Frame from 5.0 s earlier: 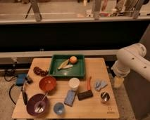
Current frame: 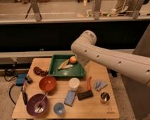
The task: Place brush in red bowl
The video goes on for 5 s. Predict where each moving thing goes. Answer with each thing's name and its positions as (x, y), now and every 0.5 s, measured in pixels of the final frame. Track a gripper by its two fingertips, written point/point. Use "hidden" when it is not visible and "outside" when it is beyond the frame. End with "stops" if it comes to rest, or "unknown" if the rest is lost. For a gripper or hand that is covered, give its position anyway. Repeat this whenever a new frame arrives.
robot's right gripper: (86, 72)/(75, 59) (80, 69)/(75, 64) (75, 68)/(74, 67) (72, 69)/(71, 68) (71, 70)/(70, 70) (69, 72)/(68, 71) (67, 74)/(66, 73) (66, 76)/(65, 75) (64, 78)/(63, 77) (63, 79)/(62, 78) (61, 80)/(60, 79)

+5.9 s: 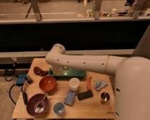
robot's right gripper: (62, 76)/(51, 72) (56, 72)/(40, 68) (45, 71)/(30, 69) (42, 72)/(33, 71) (38, 73)/(36, 73) (42, 73)/(40, 73) (44, 74)/(43, 74) (45, 74)/(35, 74) (35, 72)/(18, 74) (35, 77)/(18, 80) (37, 79)/(20, 83)

